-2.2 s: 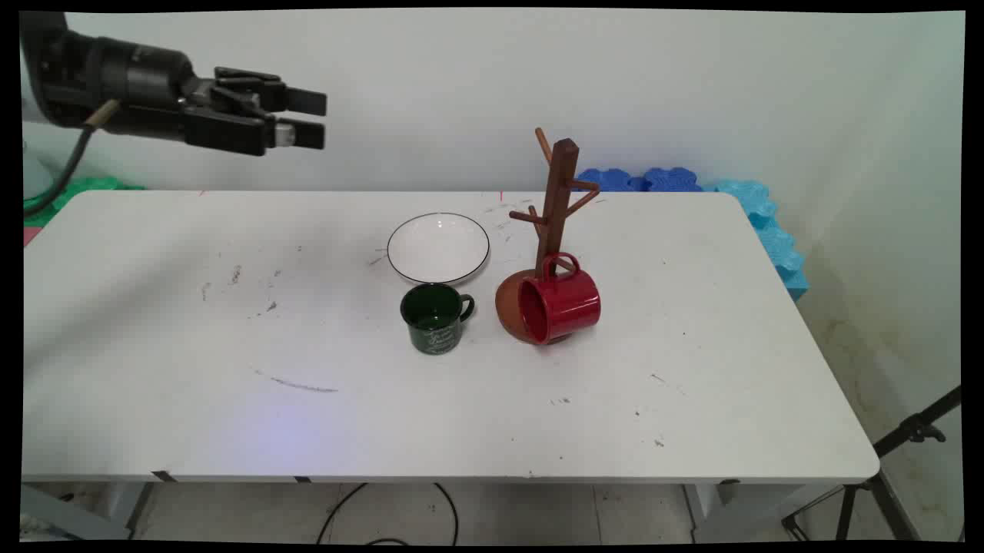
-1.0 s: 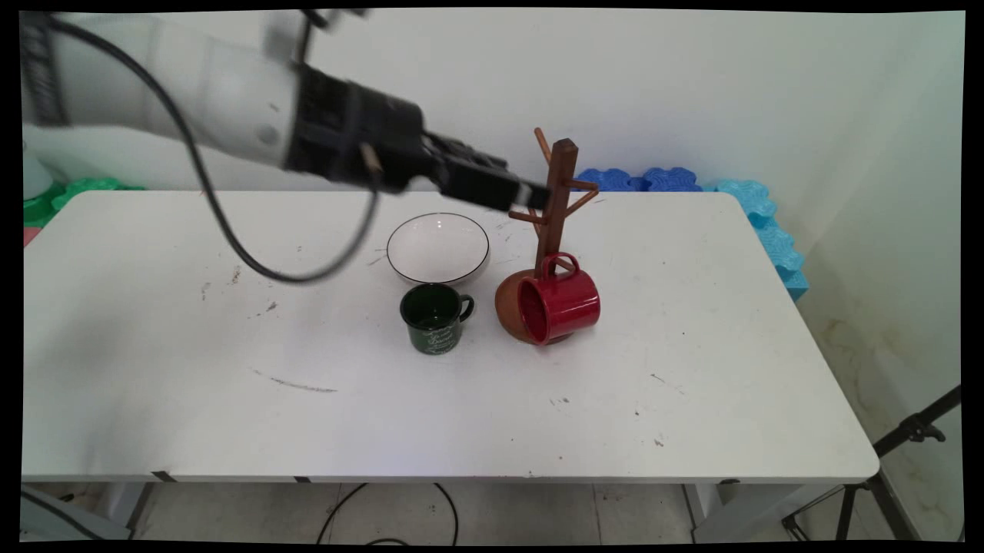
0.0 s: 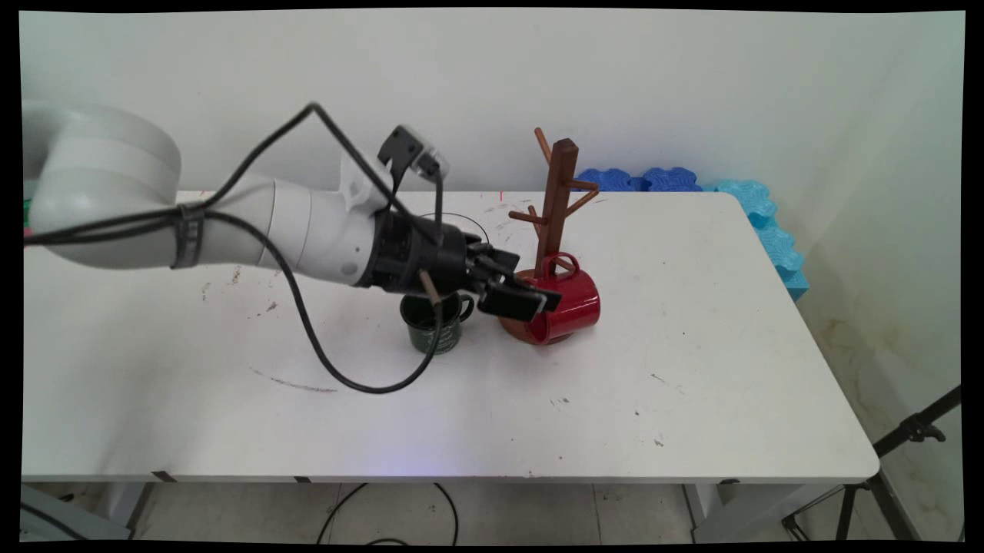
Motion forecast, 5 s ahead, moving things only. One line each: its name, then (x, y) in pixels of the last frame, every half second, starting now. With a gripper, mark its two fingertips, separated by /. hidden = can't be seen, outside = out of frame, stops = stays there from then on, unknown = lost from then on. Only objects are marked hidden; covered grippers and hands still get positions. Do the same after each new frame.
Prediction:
red mug: (560, 301) (560, 301) (560, 301) (560, 301) (560, 301) (560, 301) (565, 299) (572, 299) (578, 302) stops
black robot gripper: (558, 301)/(517, 263) (548, 326)/(511, 284) (550, 338)/(514, 296) (566, 344)/(531, 304) (582, 343)/(545, 303) (596, 342)/(559, 303) (592, 331)/(572, 312) (589, 326)/(583, 320) (595, 329)/(589, 323) (600, 336)/(594, 329) (594, 338)/(588, 330)

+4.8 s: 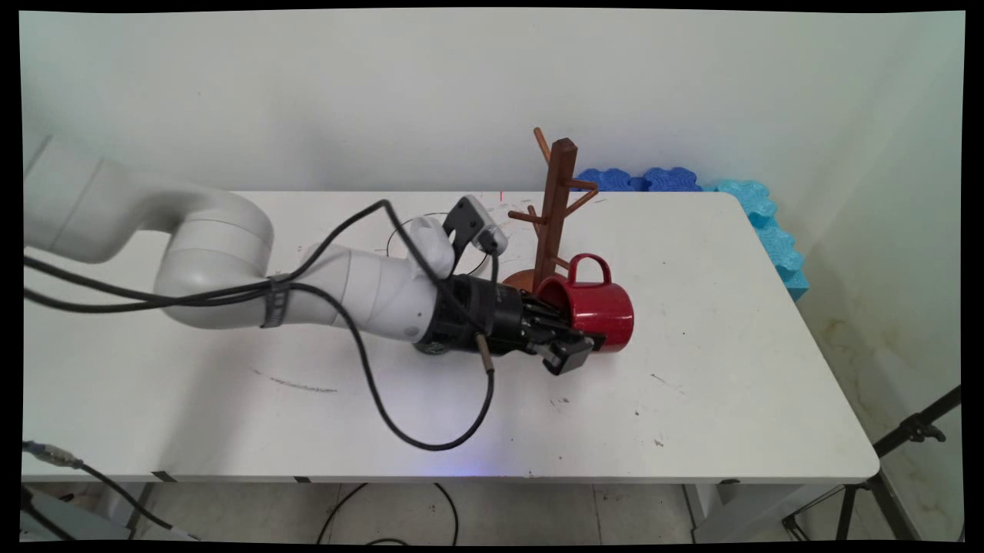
red mug: (587, 310) (566, 300) (545, 291) (517, 283) (488, 275) (456, 275) (424, 296) (413, 326) (424, 345) (447, 358) (461, 365)
black robot gripper: (603, 341)/(597, 333) (581, 334)/(575, 326) (559, 327)/(553, 319) (528, 321)/(523, 313) (496, 315)/(491, 307) (459, 315)/(456, 307) (424, 336)/(423, 329) (412, 362)/(411, 354) (427, 377)/(424, 370) (451, 385)/(448, 377) (468, 389)/(465, 381)

